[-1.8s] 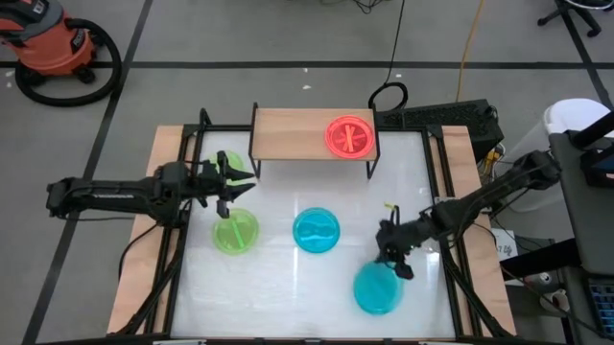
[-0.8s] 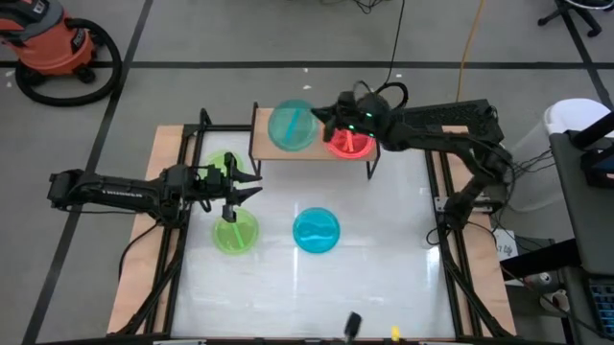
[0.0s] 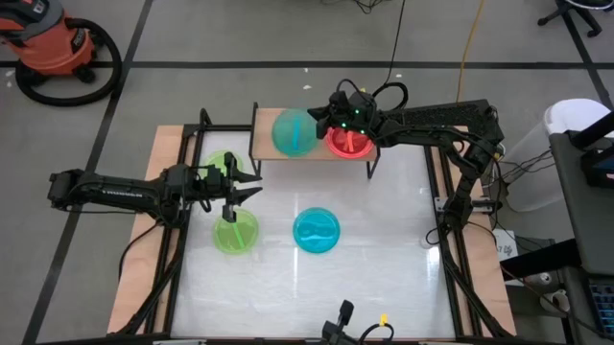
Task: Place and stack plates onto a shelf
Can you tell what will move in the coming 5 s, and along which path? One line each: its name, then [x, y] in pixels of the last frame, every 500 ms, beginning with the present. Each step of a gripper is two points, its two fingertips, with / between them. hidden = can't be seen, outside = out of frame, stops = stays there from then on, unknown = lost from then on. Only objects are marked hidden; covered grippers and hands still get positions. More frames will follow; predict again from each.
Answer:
robot's left gripper: [262, 179]/[262, 188] [262, 179]/[263, 188] [262, 179]/[262, 188] [262, 177]/[262, 186] [263, 177]/[265, 186] [270, 186]/[272, 195] [287, 203]/[288, 212] [239, 177]/[243, 185] [230, 182]/[234, 188] stops
robot's right gripper: [308, 111]/[308, 111] [307, 112]/[308, 110] [312, 160]/[312, 157] [310, 163]/[310, 160] [308, 175]/[308, 172] [325, 204]/[324, 200] [345, 211]/[345, 207] [358, 207]/[358, 204] stops

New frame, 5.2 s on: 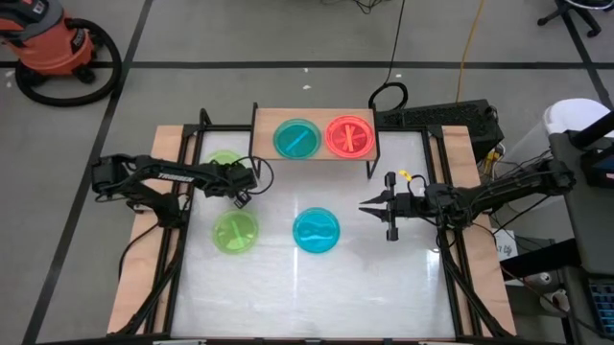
translucent green plate: [224, 170] [223, 173] [253, 173] [283, 154] [298, 139] stops
robot's left gripper: [228, 181]/[232, 185] [229, 185]/[229, 185] [246, 213]/[246, 213] [280, 170]/[280, 170] [294, 154]/[294, 158] [287, 149]/[290, 158] [278, 171]/[282, 180] [278, 174]/[281, 183] [278, 174]/[281, 183] [260, 170]/[263, 179] [253, 169]/[256, 178]
robot's right gripper: [359, 207]/[359, 204] [359, 207]/[359, 204] [359, 207]/[359, 204] [359, 207]/[359, 203] [359, 207]/[359, 204] [356, 214]/[356, 211] [348, 231]/[348, 228] [340, 245]/[339, 242] [334, 256]/[332, 245] [332, 248]/[331, 238] [332, 237]/[332, 233]

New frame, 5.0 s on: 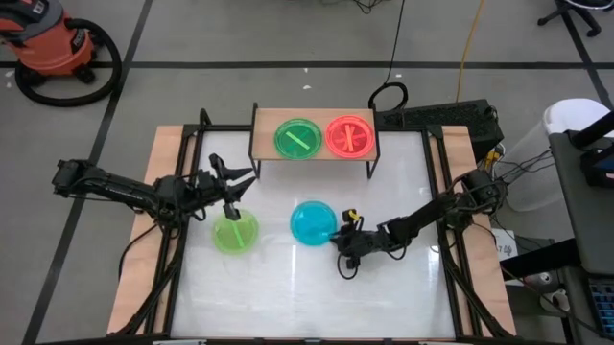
translucent blue plate: [314, 223] [324, 216] [328, 214] [328, 214] [328, 214] [328, 214] [336, 211] [326, 209] [306, 150] [299, 139] [297, 139]
robot's right gripper: [332, 237]/[332, 233] [322, 227]/[322, 227] [326, 214]/[326, 214] [340, 235]/[339, 226] [339, 238]/[338, 228] [339, 233]/[339, 223] [339, 230]/[339, 230] [330, 230]/[330, 230] [307, 175]/[307, 175] [301, 157]/[301, 157] [298, 160]/[298, 156]

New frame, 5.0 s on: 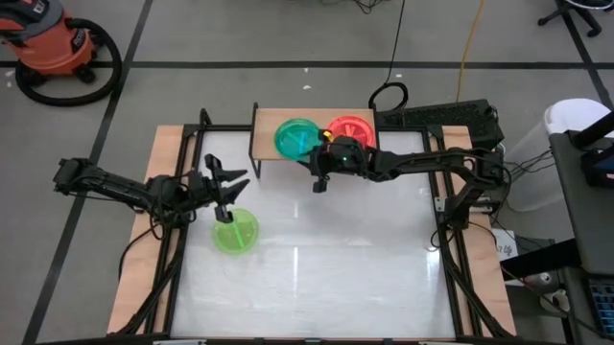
robot's left gripper: [247, 171]/[250, 180] [259, 177]/[262, 185] [278, 183]/[281, 192] [279, 183]/[282, 192] [281, 195]/[282, 204] [283, 198]/[284, 206] [282, 199]/[283, 208] [251, 215]/[251, 222] [245, 206]/[246, 213] stops
robot's right gripper: [298, 160]/[298, 156] [300, 181]/[300, 171] [310, 164]/[310, 163] [312, 159]/[312, 158] [318, 205]/[318, 205] [330, 239]/[330, 239] [336, 237]/[336, 237] [357, 235]/[357, 235] stops

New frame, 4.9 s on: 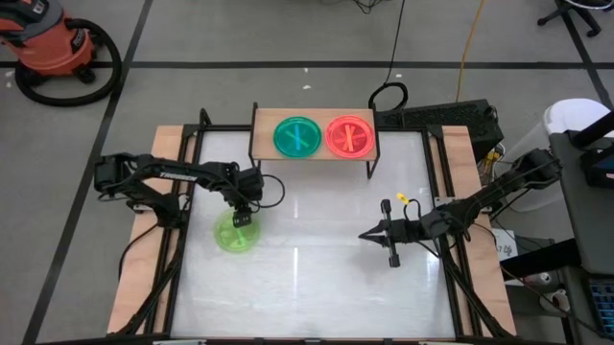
translucent green plate: [237, 230] [237, 230] [244, 227] [251, 224] [266, 210] [295, 159] [298, 136] stops
robot's left gripper: [247, 204]/[248, 216] [253, 201]/[253, 211] [249, 208]/[248, 217] [249, 210]/[249, 210] [263, 192]/[263, 192] [286, 127]/[286, 127] [283, 113]/[283, 113] [281, 103]/[285, 110] [275, 115]/[275, 115] [260, 169]/[260, 169] [254, 183]/[254, 183]
robot's right gripper: [358, 235]/[358, 235] [358, 235]/[358, 235] [358, 235]/[358, 235] [357, 230]/[357, 230] [356, 229]/[356, 229] [355, 222]/[355, 222] [353, 214]/[353, 214] [353, 198]/[353, 198] [367, 192]/[367, 192] [381, 190]/[381, 190] [378, 196]/[378, 196]

